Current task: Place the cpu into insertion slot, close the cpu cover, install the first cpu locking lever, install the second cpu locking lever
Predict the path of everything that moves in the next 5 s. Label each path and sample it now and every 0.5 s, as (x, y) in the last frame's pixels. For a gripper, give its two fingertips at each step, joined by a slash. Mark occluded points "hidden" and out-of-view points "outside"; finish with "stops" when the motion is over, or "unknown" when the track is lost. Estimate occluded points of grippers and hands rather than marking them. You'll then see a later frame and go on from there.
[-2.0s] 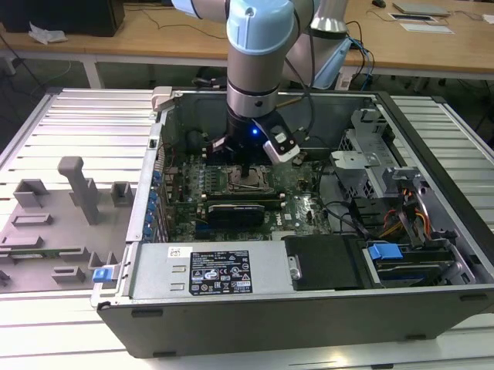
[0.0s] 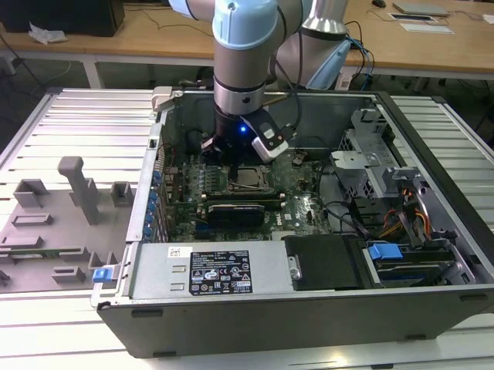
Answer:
gripper: (233, 175)/(233, 175) (233, 176)/(233, 176) (234, 176)/(234, 176) (236, 175)/(235, 175) (236, 173)/(235, 173) (236, 171)/(235, 171) (236, 172)/(236, 172) (243, 174)/(243, 174) (248, 173)/(248, 173) (249, 168)/(249, 168) (250, 164)/(250, 164)

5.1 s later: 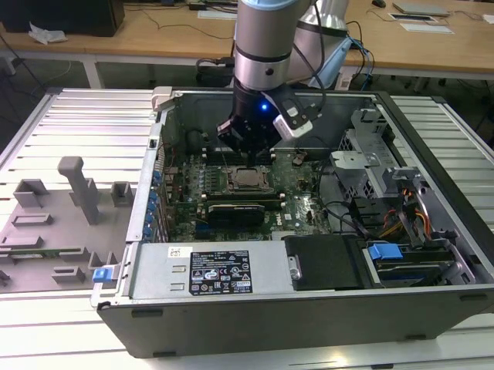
gripper: (250, 164)/(250, 164) (250, 163)/(250, 163) (250, 163)/(250, 163) (250, 163)/(250, 163) (250, 163)/(250, 163) (250, 163)/(249, 163) (244, 163)/(244, 163) (233, 162)/(233, 163) (223, 162)/(223, 162) (217, 162)/(217, 162) (216, 158)/(216, 158)

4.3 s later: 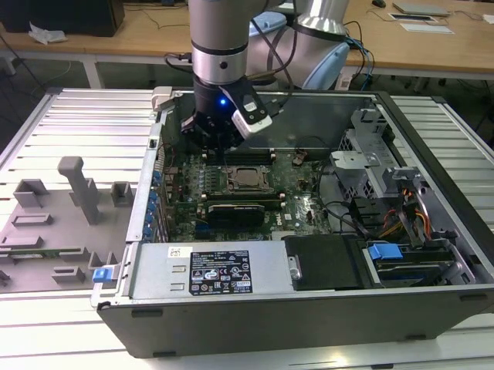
gripper: (219, 162)/(219, 162) (217, 160)/(217, 160) (213, 158)/(213, 158) (210, 153)/(210, 153) (210, 148)/(209, 148) (211, 148)/(211, 148) (212, 148)/(212, 148) (213, 146)/(212, 146) (218, 147)/(218, 147) (224, 147)/(224, 147) (229, 148)/(228, 148)

